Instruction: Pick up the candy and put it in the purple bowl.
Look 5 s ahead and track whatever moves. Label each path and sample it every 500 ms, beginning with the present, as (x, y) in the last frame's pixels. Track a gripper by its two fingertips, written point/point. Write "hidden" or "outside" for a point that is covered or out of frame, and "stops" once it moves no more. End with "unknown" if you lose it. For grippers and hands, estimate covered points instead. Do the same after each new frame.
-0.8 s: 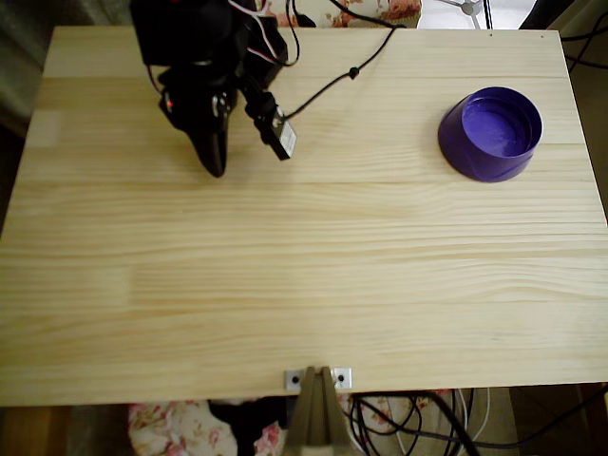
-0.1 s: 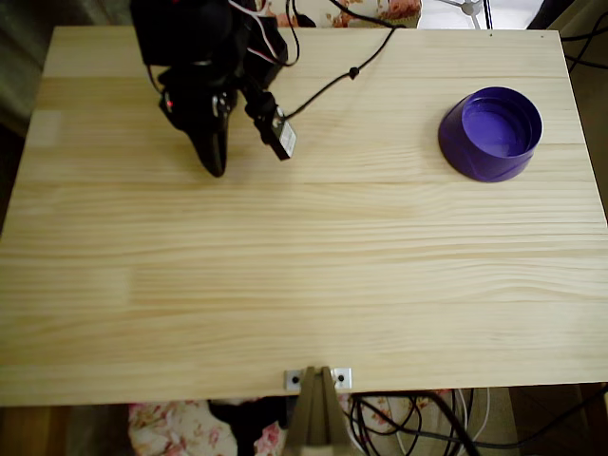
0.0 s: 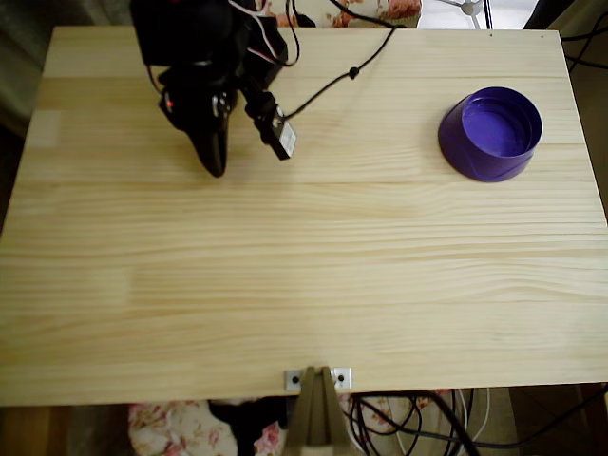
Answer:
purple wrapped candy: hidden hidden hidden hidden (360, 190) (326, 214) (284, 244) (275, 250) stops
black robot gripper: (218, 176)/(216, 172) (218, 176)/(216, 172) (218, 176)/(216, 172) (218, 176)/(216, 172) (218, 176)/(216, 172) (218, 176)/(216, 172) (218, 176)/(216, 172) (221, 180)/(218, 176) (252, 198)/(250, 193) (279, 228)/(275, 212) (283, 256)/(275, 228)

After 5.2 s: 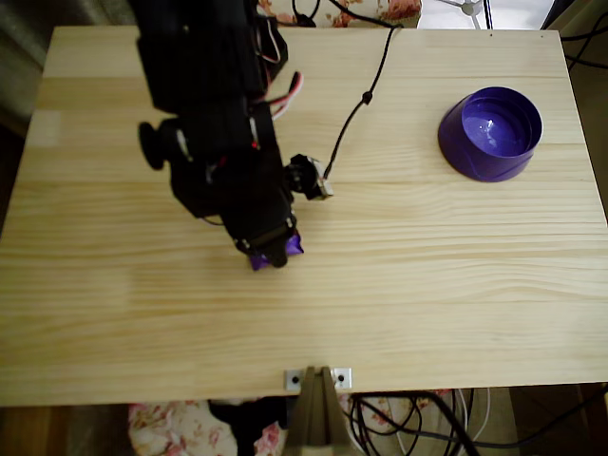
purple wrapped candy: (275, 250) (272, 245) (273, 236) (326, 197) (422, 132) (499, 82) (514, 90) (514, 101) (506, 128) (504, 134) (504, 134)
black robot gripper: (279, 265)/(271, 234) (275, 259)/(268, 233) (275, 250)/(271, 228) (329, 210)/(322, 191) (430, 140)/(414, 128) (518, 83)/(489, 79) (533, 93)/(504, 89) (532, 100)/(505, 95) (515, 108)/(491, 104) (323, 213)/(320, 206) (216, 211)/(214, 206)

